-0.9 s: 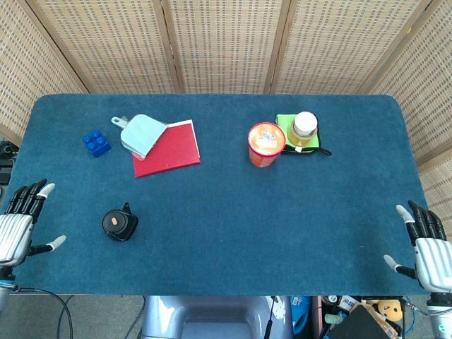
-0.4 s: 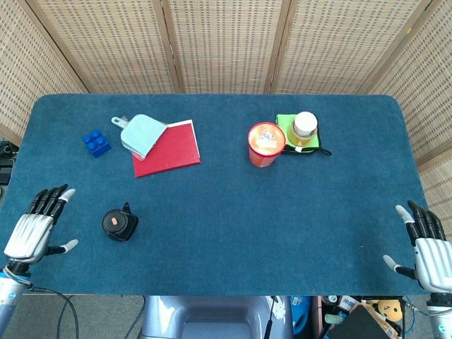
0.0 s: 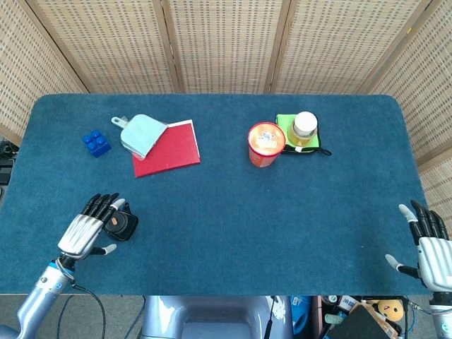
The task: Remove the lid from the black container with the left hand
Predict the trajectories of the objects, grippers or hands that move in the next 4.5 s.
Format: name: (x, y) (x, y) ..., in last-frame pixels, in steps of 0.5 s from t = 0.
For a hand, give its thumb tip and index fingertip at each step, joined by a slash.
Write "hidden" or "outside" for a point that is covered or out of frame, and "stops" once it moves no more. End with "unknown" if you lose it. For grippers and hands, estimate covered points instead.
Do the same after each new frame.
black teapot: (121, 224) (124, 220) (127, 217) stops
black lid with orange knob: (114, 221) hidden (121, 213) (121, 213) (121, 213) (121, 213) (121, 213) (121, 210) (110, 205) (95, 203)
left robot hand: (115, 246)/(124, 201) (130, 234)/(140, 189) (133, 226)/(142, 180) (125, 221)/(131, 190) (117, 217)/(120, 204) (118, 216)/(121, 207) (120, 216)/(123, 209) (120, 212)/(122, 205) (109, 208)/(111, 201) (95, 206)/(96, 199)

